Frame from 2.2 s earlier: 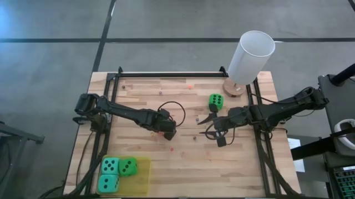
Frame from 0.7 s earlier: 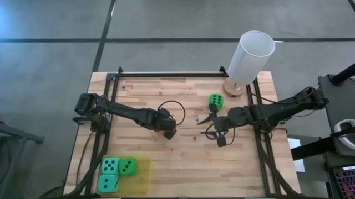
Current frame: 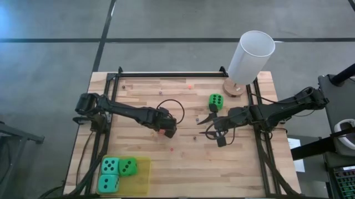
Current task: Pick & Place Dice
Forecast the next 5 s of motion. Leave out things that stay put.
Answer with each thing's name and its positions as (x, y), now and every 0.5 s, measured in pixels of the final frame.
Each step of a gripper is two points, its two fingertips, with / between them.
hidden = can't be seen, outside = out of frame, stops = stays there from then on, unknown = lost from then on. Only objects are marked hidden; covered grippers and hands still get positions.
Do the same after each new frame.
large orange die: (165, 127) (165, 127) (166, 128) (166, 128) (165, 128) (165, 127) (163, 126) (158, 127) (152, 134) (147, 148) (143, 161)
robot's left gripper: (156, 122)/(168, 129) (157, 122)/(170, 127) (158, 122)/(171, 128) (158, 122)/(171, 128) (158, 122)/(170, 127) (158, 122)/(170, 127) (157, 120)/(169, 126) (153, 121)/(164, 129) (146, 129)/(155, 139) (144, 143)/(150, 156) (140, 152)/(144, 166)

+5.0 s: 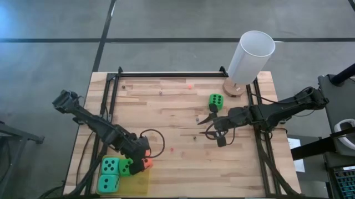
large orange die: (143, 161) (141, 163) (141, 163) (140, 165) (140, 165) (141, 164) (140, 165) stops
robot's left gripper: (140, 152)/(144, 166) (139, 155)/(142, 170) (141, 153)/(141, 169) (140, 155)/(138, 171) (138, 156)/(135, 172) (146, 151)/(143, 167) (148, 157)/(145, 173) (147, 159)/(144, 175) (148, 163)/(142, 179) (149, 169)/(142, 184) (147, 162)/(145, 178)

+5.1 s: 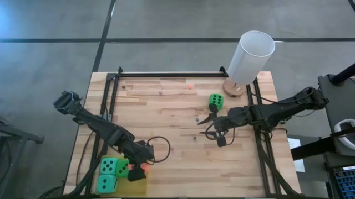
large orange die: (138, 167) (136, 186) (136, 186) (136, 186) (136, 186) (137, 186) (137, 186) (138, 185) (139, 183) (140, 181) (140, 180)
robot's left gripper: (146, 162)/(145, 178) (145, 164)/(144, 179) (143, 163)/(146, 177) (141, 175)/(146, 189) (138, 183)/(142, 197) (136, 185)/(141, 198) (137, 185)/(143, 198) (141, 181)/(147, 195) (142, 179)/(148, 192) (142, 178)/(148, 191) (140, 176)/(146, 189)

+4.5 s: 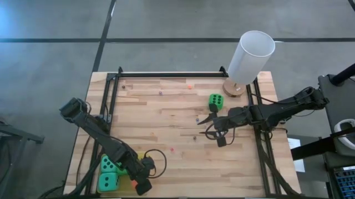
robot's left gripper: (142, 178)/(148, 191) (140, 176)/(146, 189) (141, 174)/(147, 187) (152, 146)/(157, 161) (157, 132)/(164, 146) (159, 124)/(168, 136) stops
robot's right gripper: (199, 133)/(198, 125) (199, 133)/(198, 125) (199, 133)/(198, 125) (199, 133)/(198, 125) (199, 133)/(198, 125) (199, 133)/(198, 125) (204, 120)/(205, 113) (214, 103)/(218, 99) (222, 102)/(227, 99) (227, 102)/(232, 99) (225, 102)/(231, 100)

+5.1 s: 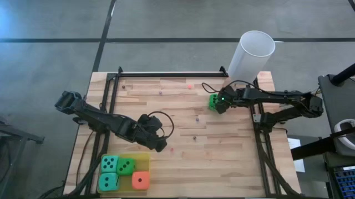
large green die: (216, 102) (206, 99) (201, 97) (200, 97) (197, 98) (191, 99) (189, 100) (189, 100) (188, 100) (186, 102) (181, 104)
robot's right gripper: (224, 103)/(229, 100) (212, 102)/(216, 99) (210, 99)/(214, 96) (210, 91)/(215, 87) (207, 94)/(211, 90) (198, 99)/(201, 94) (194, 103)/(197, 98) (193, 101)/(195, 96) (196, 95)/(199, 90) (193, 97)/(196, 92) (190, 100)/(192, 95)

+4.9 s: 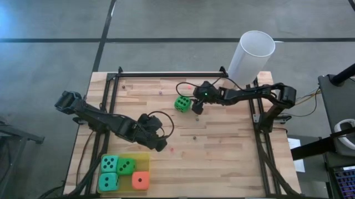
large green die: (183, 103) (176, 104) (174, 105) stops
robot's left gripper: (159, 124)/(168, 136) (159, 124)/(168, 136) (159, 124)/(168, 136) (159, 123)/(168, 135) (160, 119)/(169, 130) (160, 119)/(170, 130) (160, 119)/(170, 130) (160, 115)/(170, 125) (161, 102)/(170, 112) (167, 97)/(172, 109) (168, 97)/(174, 109)
robot's right gripper: (191, 100)/(193, 95) (186, 103)/(188, 98) (181, 107)/(182, 102) (185, 106)/(187, 101) (199, 111)/(199, 105) (205, 116)/(204, 109) stops

